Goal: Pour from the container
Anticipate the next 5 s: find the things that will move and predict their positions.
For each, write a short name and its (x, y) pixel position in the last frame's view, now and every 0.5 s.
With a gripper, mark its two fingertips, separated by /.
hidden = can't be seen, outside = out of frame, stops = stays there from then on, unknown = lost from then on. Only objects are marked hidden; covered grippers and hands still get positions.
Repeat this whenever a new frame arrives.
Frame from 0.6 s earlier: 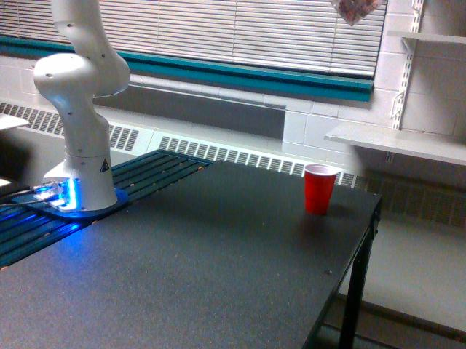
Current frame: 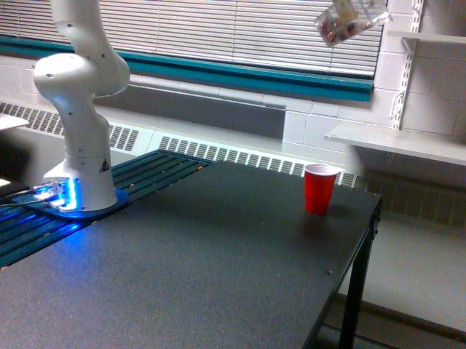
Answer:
clear plastic container: (352, 18) (353, 43) (354, 67) (342, 88) (319, 106) (305, 117) (300, 126) (297, 134) (299, 140) stops
small reddish pieces: (341, 31) (342, 54) (343, 78) (331, 98) (309, 115) (295, 126) (291, 133) (289, 141) (290, 145) (291, 145) (299, 147)
gripper: (353, 23)/(354, 23) (360, 38)/(360, 39) (360, 71)/(359, 71) (342, 95)/(341, 95) (318, 113)/(317, 112) (303, 124)/(302, 123) (294, 133)/(293, 132) (292, 140)/(292, 139) (296, 144)/(295, 142) stops

